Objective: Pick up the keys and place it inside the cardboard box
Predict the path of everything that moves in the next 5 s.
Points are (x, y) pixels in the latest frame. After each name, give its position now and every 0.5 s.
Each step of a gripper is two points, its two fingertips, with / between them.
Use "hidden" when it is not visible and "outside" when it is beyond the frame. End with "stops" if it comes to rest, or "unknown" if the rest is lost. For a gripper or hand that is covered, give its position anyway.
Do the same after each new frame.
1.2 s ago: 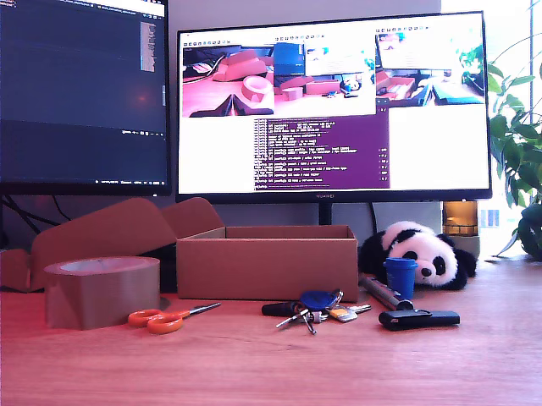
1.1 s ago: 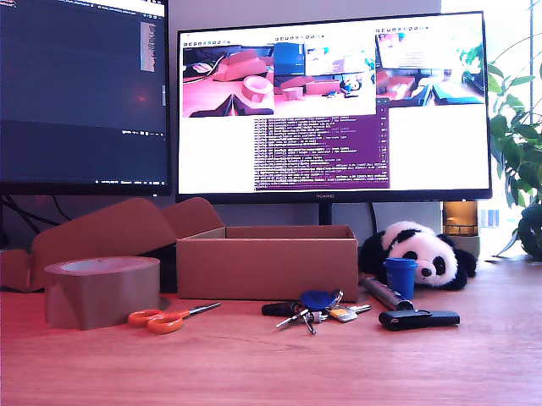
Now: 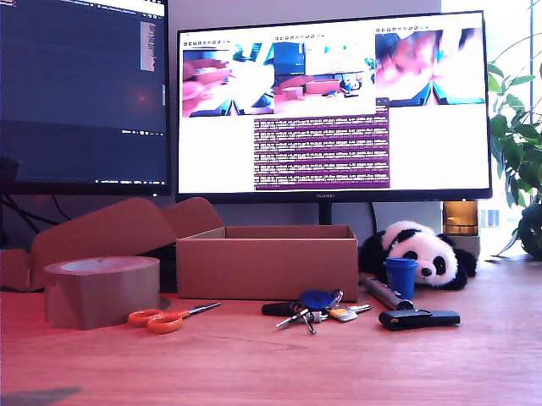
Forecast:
bunch of keys with blue fob: (315, 310) (315, 310) (315, 310) (315, 310) (315, 310) (310, 310) (308, 310) (306, 311) (308, 308) (284, 277) (285, 244)
black robot gripper: outside outside (342, 191)/(366, 205) (325, 239)/(354, 253) (323, 274)/(350, 288) (322, 294)/(346, 306) (317, 295)/(337, 302) (319, 298)/(330, 300) (323, 291)/(327, 291) (290, 242)/(295, 242) (288, 206)/(292, 207)

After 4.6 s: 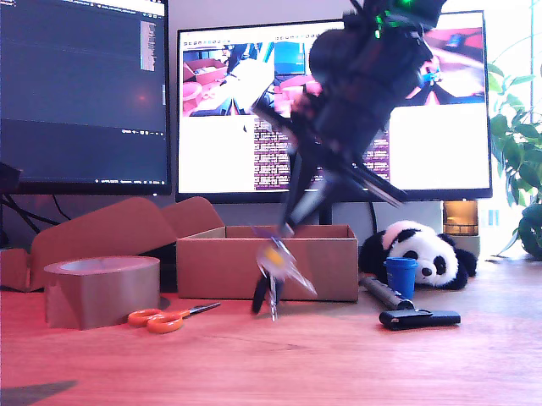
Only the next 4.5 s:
bunch of keys with blue fob: (278, 270) (287, 238) (296, 206) (301, 189) hidden hidden hidden hidden hidden hidden
black robot gripper: (281, 230)/(286, 231) (289, 200)/(294, 201) (297, 170)/(302, 170) (302, 186)/(307, 186) (299, 236)/(308, 238) (308, 219)/(316, 221) (331, 197)/(336, 198) (394, 160)/(397, 160) (489, 156)/(492, 158) outside

